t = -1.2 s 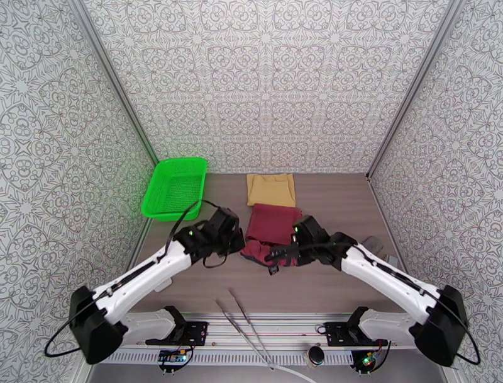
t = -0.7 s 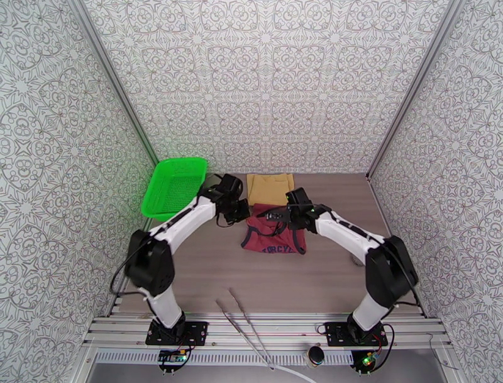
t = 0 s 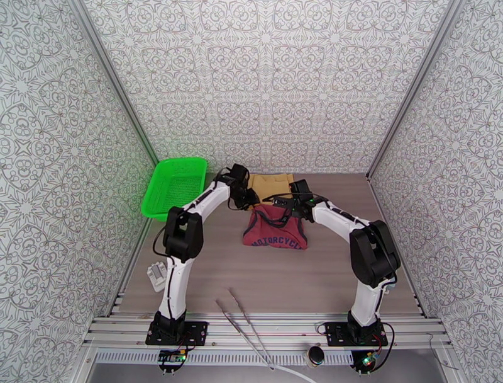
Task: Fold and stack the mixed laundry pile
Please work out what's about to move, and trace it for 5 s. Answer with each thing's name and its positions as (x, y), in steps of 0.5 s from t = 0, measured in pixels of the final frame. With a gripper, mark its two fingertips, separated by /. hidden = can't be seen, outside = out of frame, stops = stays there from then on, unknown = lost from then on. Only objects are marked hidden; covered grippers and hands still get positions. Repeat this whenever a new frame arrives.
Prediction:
red printed tank top: (275, 229) (275, 229) (275, 229) (275, 228) (276, 228) (277, 228) (277, 224) (276, 218) (276, 213) (274, 205) (273, 197)
left gripper: (255, 205)/(252, 207) (256, 198)/(243, 212) (252, 205)/(237, 218) (252, 217)/(237, 228) (254, 219)/(245, 226) (256, 221)/(253, 224) (256, 217)/(255, 219) (257, 212)/(255, 213) (257, 206)/(255, 208) (256, 198)/(254, 200) (255, 189)/(253, 192)
right gripper: (288, 212)/(288, 212) (287, 209)/(296, 217) (293, 208)/(298, 219) (301, 210)/(297, 222) (301, 218)/(298, 226) (300, 227)/(299, 230) (299, 224)/(298, 227) (299, 219)/(298, 221) (298, 214)/(297, 216) (295, 204)/(294, 207) (292, 194)/(290, 197)

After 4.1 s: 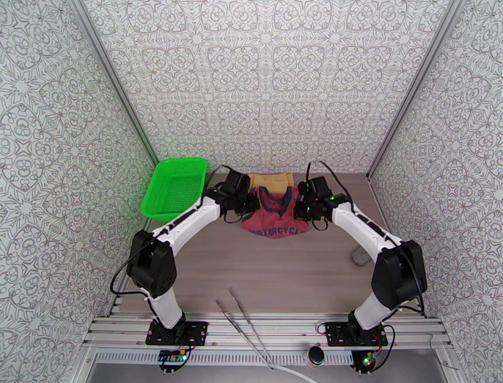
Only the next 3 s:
red printed tank top: (276, 212) (274, 204) (272, 196) (270, 188) stops
left gripper: (257, 205)/(255, 206) (256, 196)/(254, 199) (255, 187)/(252, 191) (254, 178)/(251, 183) (229, 181)/(210, 191) (200, 216)/(167, 223) (193, 232)/(165, 238)
right gripper: (298, 213)/(297, 215) (295, 202)/(293, 205) (292, 192)/(290, 195) (288, 181)/(286, 185) (308, 193)/(314, 198) (322, 226)/(348, 224) (324, 225)/(352, 226)

